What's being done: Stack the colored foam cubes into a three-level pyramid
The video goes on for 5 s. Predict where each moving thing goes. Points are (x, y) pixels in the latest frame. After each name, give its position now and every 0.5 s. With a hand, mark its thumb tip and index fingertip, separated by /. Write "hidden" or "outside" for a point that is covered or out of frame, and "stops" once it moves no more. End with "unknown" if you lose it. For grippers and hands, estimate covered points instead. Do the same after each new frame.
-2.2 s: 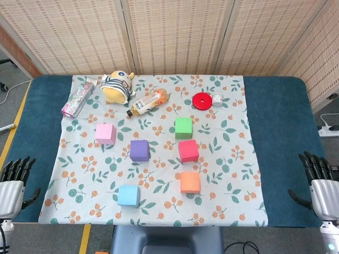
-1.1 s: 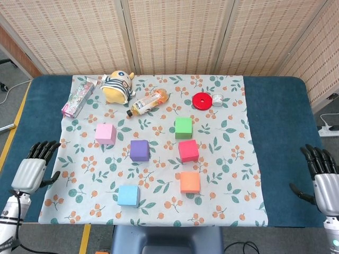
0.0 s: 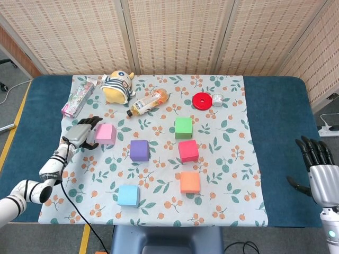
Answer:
pink foam cube: (105, 134) (106, 134) (105, 140) (114, 149) (121, 150) (123, 150) stops
left robot hand: (98, 144)/(102, 119) (103, 141)/(106, 122) (101, 148)/(105, 128) (110, 158)/(115, 138) (117, 158)/(122, 138) (120, 157)/(125, 138) (121, 158)/(125, 139) (120, 158)/(126, 138) (119, 158)/(126, 135) (113, 157)/(121, 133) (114, 179)/(129, 157)
right robot hand: (287, 177)/(296, 140) (286, 176)/(294, 139) (284, 177)/(292, 141) (286, 179)/(295, 143) (289, 180)/(298, 143) (290, 180)/(300, 143) (290, 180)/(300, 143) (291, 180)/(301, 143) (291, 179)/(302, 143) (291, 178)/(302, 142) (290, 177)/(299, 141)

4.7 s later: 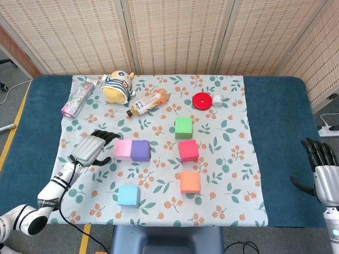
light blue foam cube: (129, 196) (129, 196) (129, 196) (129, 196) (128, 194) (117, 180) (87, 170) (72, 172) (69, 173) (65, 173) (65, 173)
left robot hand: (110, 158)/(120, 136) (117, 193)/(135, 171) (114, 206)/(136, 184) (120, 206)/(140, 183) (124, 204)/(140, 182) (115, 191)/(126, 168) (86, 179)/(91, 156) (72, 181)/(74, 157) (76, 180)/(79, 151) (94, 181)/(101, 151) (94, 181)/(102, 152)
right robot hand: (291, 177)/(301, 140) (289, 177)/(298, 141) (288, 177)/(298, 141) (288, 178)/(298, 141) (289, 178)/(299, 142) (288, 177)/(298, 141) (272, 174)/(275, 138) (257, 174)/(255, 138) (257, 173)/(256, 137) (239, 171)/(232, 136) (203, 164)/(191, 134)

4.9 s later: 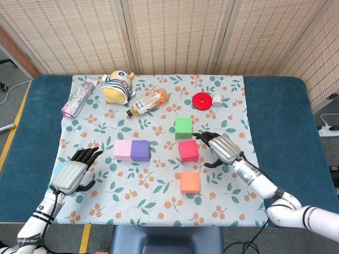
red foam cube: (189, 151) (189, 151) (189, 151) (181, 152) (171, 150) (164, 150) (160, 150) (158, 151) stops
left robot hand: (95, 181)/(103, 152) (91, 181)/(97, 151) (89, 182)/(95, 152) (87, 181)/(91, 151) stops
right robot hand: (204, 164)/(192, 134) (195, 162)/(184, 133) (193, 162)/(182, 137) (183, 161)/(175, 139) (173, 159)/(166, 139) (165, 158)/(159, 138) (162, 158)/(155, 139) (160, 159)/(153, 139) stops

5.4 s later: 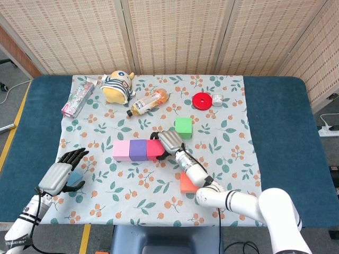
light blue foam cube: (70, 173) (70, 173) (70, 173) (70, 173) (70, 173) (70, 173) (70, 173) (70, 172) (78, 164) (96, 153) (116, 145)
left robot hand: (84, 181)/(88, 152) (84, 182)/(88, 152) (84, 181)/(88, 152) (83, 181)/(87, 151) (82, 180)/(85, 150) (80, 180)/(83, 151) (77, 181)/(79, 153) (71, 181)/(70, 154) (79, 172)/(80, 149) (97, 161)/(102, 140) (116, 153)/(125, 134)
right robot hand: (157, 158)/(150, 138) (157, 158)/(149, 130) (163, 156)/(153, 127) (168, 150)/(158, 121) (165, 149)/(154, 121) (182, 146)/(172, 117) (212, 141)/(205, 108) (236, 150)/(232, 115) (249, 160)/(247, 125) (261, 168)/(263, 133) (269, 171)/(275, 135)

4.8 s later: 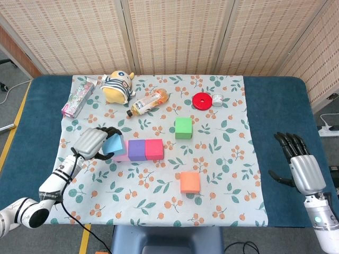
light blue foam cube: (114, 145) (120, 145) (124, 146) stops
left robot hand: (113, 153)/(122, 133) (120, 153)/(129, 134) (123, 154)/(134, 136) (123, 153)/(135, 136) (123, 153)/(134, 136) (123, 152)/(133, 135) (123, 152)/(133, 135) (123, 152)/(134, 135) (123, 153)/(136, 134) (121, 153)/(134, 131) (107, 154)/(117, 128)
right robot hand: (269, 171)/(274, 135) (270, 171)/(275, 135) (269, 171)/(274, 135) (269, 171)/(275, 135) (269, 170)/(275, 134) (268, 170)/(275, 134) (270, 170)/(276, 134) (270, 170)/(276, 134) (270, 170)/(277, 134) (269, 170)/(275, 133) (255, 169)/(256, 133)

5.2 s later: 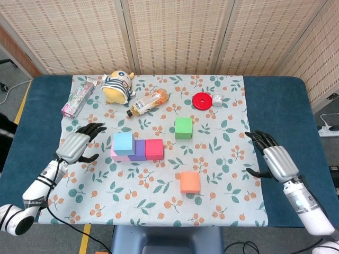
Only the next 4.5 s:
green foam cube: (183, 128) (183, 128) (183, 128) (183, 128) (182, 128) (177, 131) (164, 138) (150, 142) (145, 143) (143, 143)
left robot hand: (99, 155)/(106, 128) (87, 163)/(94, 138) (88, 165)/(95, 141) (89, 166)/(95, 141) (88, 166)/(94, 141) (88, 167)/(94, 142) (90, 167)/(96, 142) (88, 167)/(94, 142) (87, 169)/(93, 144) (87, 170)/(93, 145)
right robot hand: (247, 169)/(245, 133) (216, 150)/(209, 119) (198, 140)/(190, 110) (190, 138)/(182, 112) (186, 137)/(180, 116) (181, 140)/(174, 118) (169, 148)/(160, 125) (155, 152)/(146, 129) (149, 152)/(142, 130) (148, 152)/(140, 130)

